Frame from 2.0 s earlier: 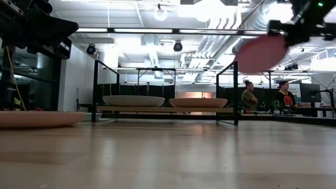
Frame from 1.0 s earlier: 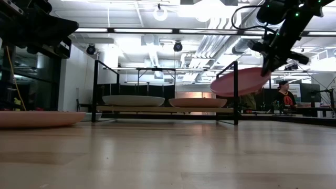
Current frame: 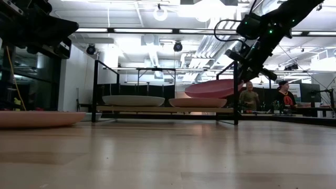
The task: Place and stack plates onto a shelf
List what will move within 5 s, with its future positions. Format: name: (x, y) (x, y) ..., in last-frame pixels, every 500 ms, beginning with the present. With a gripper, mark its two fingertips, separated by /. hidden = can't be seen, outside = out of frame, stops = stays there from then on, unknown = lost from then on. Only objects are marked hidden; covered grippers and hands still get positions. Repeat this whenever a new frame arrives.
pink plate: (214, 89) (207, 89) (204, 93) (200, 96) (197, 99) stops
robot's left gripper: (77, 27)/(77, 27) (77, 27)/(77, 27) (77, 27)/(77, 26) (77, 27)/(77, 27) (77, 27)/(77, 27) (77, 27)/(77, 27) (77, 27)/(77, 27) (86, 36)/(84, 33) (102, 54)/(102, 47) (93, 85)/(98, 81) (82, 107)/(89, 107)
robot's right gripper: (235, 87)/(235, 87) (230, 87)/(230, 87) (223, 83)/(230, 88) (237, 85)/(245, 88) (246, 58)/(250, 62) (245, 29)/(245, 29) (244, 12)/(244, 12) (239, 10)/(239, 11) (235, 18)/(235, 18) stops

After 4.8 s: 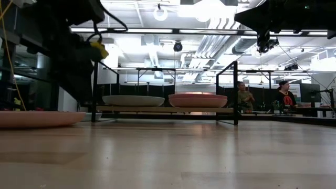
peach plate: (32, 119) (29, 114) (45, 113) (71, 98) (114, 58) (149, 68) (184, 79) (195, 83) (202, 86) (201, 91) (201, 95)
robot's left gripper: (84, 102)/(90, 101) (77, 118)/(83, 119) (78, 120)/(80, 121) (77, 92)/(77, 91) (115, 21)/(115, 21) (152, 36)/(152, 36) (175, 80)/(175, 80) (189, 84)/(189, 84) (195, 80)/(194, 80) (193, 80)/(192, 84) (177, 49)/(177, 48)

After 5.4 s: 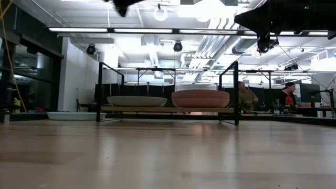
white plate: hidden hidden hidden hidden hidden (278, 134) (259, 131) (259, 131) (259, 131) (258, 131) (235, 75)
robot's left gripper: outside (115, 7)/outside (115, 6)/outside (115, 8)/outside stops
robot's right gripper: (235, 19)/(235, 19) (235, 19)/(235, 19) (246, 33)/(245, 39) outside outside (279, 143)/(279, 143) (256, 88)/(256, 88) (290, 109)/(292, 112) (279, 108)/(290, 122) (287, 127)/(295, 136) (269, 113)/(269, 114)

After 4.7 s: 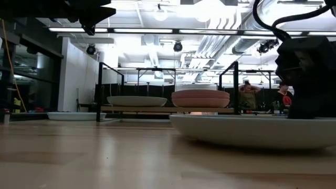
white plate: (257, 131) (220, 38) (159, 49) (145, 70) (139, 86) (137, 88) (136, 98) stops
robot's left gripper: (115, 10)/(111, 1) (115, 9)/(111, 0) (115, 1)/outside outside outside outside outside outside (114, 3)/outside (114, 6)/outside (120, 6)/outside
robot's right gripper: (288, 132)/(292, 137) (238, 88)/(238, 89) (173, 52)/(173, 52) (174, 70)/(174, 70) (162, 82)/(162, 82) (159, 82)/(159, 82) (156, 82)/(163, 85) (170, 58)/(177, 61) (190, 52)/(194, 52) (213, 45)/(213, 45) (200, 12)/(200, 12)

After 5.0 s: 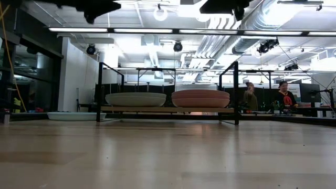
pink plate: (201, 99) (201, 99) (201, 99) (203, 99) (204, 99) (205, 99) (207, 99) (210, 100) stops
peach plate: (201, 95) (201, 95) (201, 95) (203, 95) (204, 96) (205, 96) (207, 96) (210, 96) stops
white plate: (136, 98) (136, 98) (137, 98) (139, 98) (141, 98) (142, 98) (144, 98) (148, 99) stops
black-framed wooden shelf: (169, 100) (169, 100) (169, 100) (171, 101) (173, 101) (175, 101) (177, 101) (181, 101) stops
robot's left gripper: (120, 6)/outside (84, 36)/(87, 37) (64, 80)/(64, 80) (69, 92)/(69, 92) (76, 95)/(76, 95) (61, 93)/(61, 93) (61, 103)/(61, 103) (69, 108)/(69, 108) (73, 112)/(73, 112) (64, 113)/(64, 113) (58, 113)/(58, 113)
robot's right gripper: (200, 12)/(200, 12) (200, 28)/(200, 28) stops

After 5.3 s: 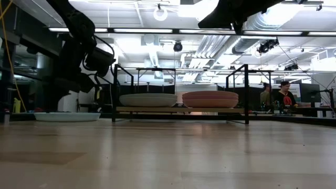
light blue plate: (67, 117) (67, 117) (67, 117) (67, 117) (67, 117) (65, 118) (68, 119) (78, 120) (100, 120) (123, 121) (145, 122)
robot's left gripper: (45, 110)/(45, 110) (37, 108)/(37, 108) (59, 108)/(59, 108) (67, 100)/(67, 100) (60, 111)/(60, 111) (52, 120)/(52, 120) (52, 116)/(52, 116) (91, 135)/(91, 135) (168, 117)/(168, 117) (151, 52)/(151, 52) (121, 14)/(121, 14)
robot's right gripper: (199, 26)/(199, 26) (199, 26)/(199, 26) (199, 27)/(199, 27) (199, 27)/(199, 27) (198, 25)/(198, 25) (198, 25)/(198, 25) (198, 25)/(198, 25) (198, 25)/(198, 25) (198, 25)/(198, 25) (199, 33)/(199, 33) (190, 82)/(199, 88)

